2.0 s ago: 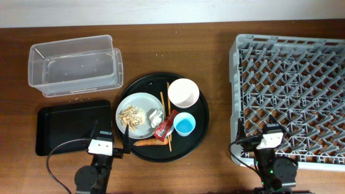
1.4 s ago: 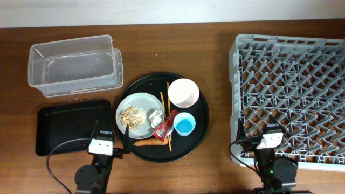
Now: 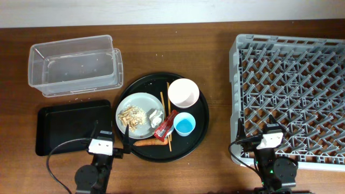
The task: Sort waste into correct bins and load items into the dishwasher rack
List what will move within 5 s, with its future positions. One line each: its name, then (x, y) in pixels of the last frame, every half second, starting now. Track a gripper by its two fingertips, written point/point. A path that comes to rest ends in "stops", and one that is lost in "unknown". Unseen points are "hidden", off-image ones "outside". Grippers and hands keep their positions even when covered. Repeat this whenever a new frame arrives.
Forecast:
crumpled white tissue: (156, 118) (156, 118) (156, 118) (156, 118) (156, 118) (156, 118) (157, 119) hidden hidden (95, 77) (95, 77)
robot's left gripper: (98, 121)/(127, 125) (98, 124)/(127, 127) (105, 114)/(133, 119) (115, 106)/(141, 110) (142, 117)/(159, 121) (149, 119)/(161, 122) (154, 112)/(154, 112) (97, 56)/(99, 56) (99, 71)/(118, 71) (145, 126)/(161, 131) (147, 130)/(162, 135)

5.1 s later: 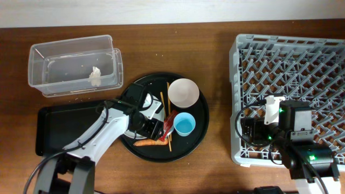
red wrapper: (168, 126) (168, 125) (168, 123) (147, 89) (118, 66) (108, 65) (108, 65) (108, 65) (108, 65) hidden (108, 65)
blue cup: (184, 124) (184, 124) (184, 124) (184, 124) (184, 124) (184, 124) (184, 124) (184, 123) (184, 113) (200, 89) (212, 95)
robot's left gripper: (148, 130)/(163, 135) (156, 131)/(162, 134) (159, 132)/(159, 132) (150, 100)/(150, 100) (93, 60)/(93, 60) (100, 66)/(112, 66) (159, 101)/(173, 107) (172, 122)/(180, 125) (174, 105)/(174, 105) (197, 92)/(197, 92) (205, 94)/(205, 94)
robot's right gripper: (241, 121)/(270, 120) (241, 121)/(270, 120) (241, 122)/(270, 120) (241, 122)/(270, 120) (241, 122)/(270, 120) (241, 121)/(270, 120) (241, 122)/(270, 120) (241, 122)/(270, 120) (254, 114)/(284, 120) (213, 111)/(222, 96) (214, 108)/(220, 94)

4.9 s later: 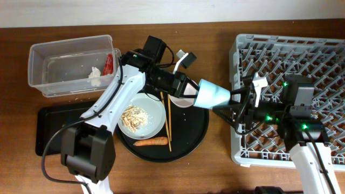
blue cup: (212, 95) (212, 94) (212, 94) (212, 94) (249, 94) (322, 133) (320, 135) (316, 135) (312, 135) stops
robot's left gripper: (205, 94)/(205, 94) (205, 94)/(205, 94) (206, 94)/(206, 94) (204, 95)/(206, 94) (112, 99)/(128, 96) (88, 102)/(106, 98) (88, 102)/(106, 98) (88, 102)/(106, 98) (86, 104)/(109, 98) stops
robot's right gripper: (214, 109)/(220, 97) (214, 107)/(218, 92) (214, 107)/(218, 91) (215, 104)/(218, 93) (248, 101)/(260, 100) (321, 127)/(334, 137) (321, 123)/(334, 134) (315, 118)/(335, 135) (275, 92)/(291, 102) (191, 83)/(207, 80) (198, 94)/(198, 94)

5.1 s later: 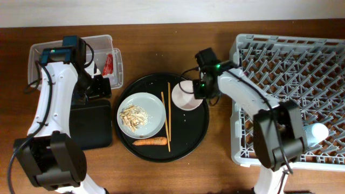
pale pink bowl: (187, 95) (272, 80) (332, 67) (303, 75) (287, 79) stops
wooden chopstick: (169, 112) (169, 112) (169, 112) (169, 112) (169, 112) (169, 112) (174, 113) (190, 115) (213, 117) (236, 119) (246, 120)
orange carrot: (151, 142) (151, 142) (151, 142) (151, 142) (151, 142) (151, 142) (148, 141) (144, 139) stops
robot's right gripper: (202, 93)/(202, 93) (324, 53)/(324, 53) (337, 72)/(337, 72) (312, 82)/(312, 82) (251, 75)/(273, 79) (164, 93)/(180, 90) (173, 101)/(181, 100) (185, 103)/(185, 103) (254, 85)/(255, 85) (243, 89)/(253, 90) (169, 110)/(183, 108)

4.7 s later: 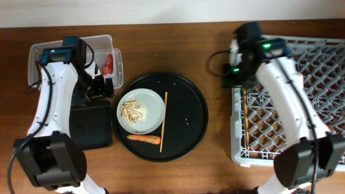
wooden chopstick: (163, 122) (165, 122) (166, 122) (171, 121) (210, 106) (243, 95) (244, 105) (245, 114) stops
light grey plate: (141, 112) (141, 112) (141, 112) (141, 112) (141, 112) (141, 112) (141, 112) (141, 112) (141, 112) (139, 111) (130, 109)
robot's left gripper: (86, 105)/(113, 98) (86, 105)/(113, 98) (86, 105)/(113, 98) (86, 105)/(113, 98) (86, 105)/(113, 98) (112, 97)/(137, 92) (134, 97)/(160, 97) (152, 101)/(176, 107) (155, 113)/(172, 117) (162, 116)/(162, 116) (158, 113)/(158, 113)
robot's right gripper: (220, 83)/(233, 83) (161, 127)/(175, 125) (162, 130)/(175, 129) (169, 129)/(176, 129) (189, 115)/(189, 115) (250, 107)/(250, 107) (241, 112)/(253, 112) (251, 111)/(275, 118) stops

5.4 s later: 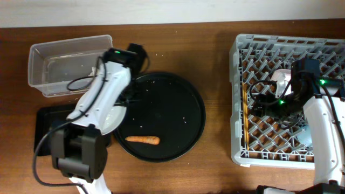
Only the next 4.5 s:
light grey plate: (101, 112) (93, 117) (81, 111) (101, 110) (131, 110) (160, 110) (166, 110) (165, 112) (180, 95) (257, 75)
robot's left gripper: (126, 107)/(126, 107) (112, 107)/(112, 107) (80, 99)/(80, 99) (75, 95)/(75, 95) (147, 89)/(147, 89) (185, 116)/(186, 117) (109, 95)/(137, 93) (97, 98)/(125, 92) stops
robot's right gripper: (252, 112)/(274, 119) (251, 113)/(274, 119) (251, 114)/(274, 121) (251, 115)/(274, 121) (251, 115)/(274, 121) (251, 115)/(274, 122) (221, 95)/(245, 93) (178, 111)/(193, 110) (198, 100)/(198, 100) (308, 72)/(308, 72)

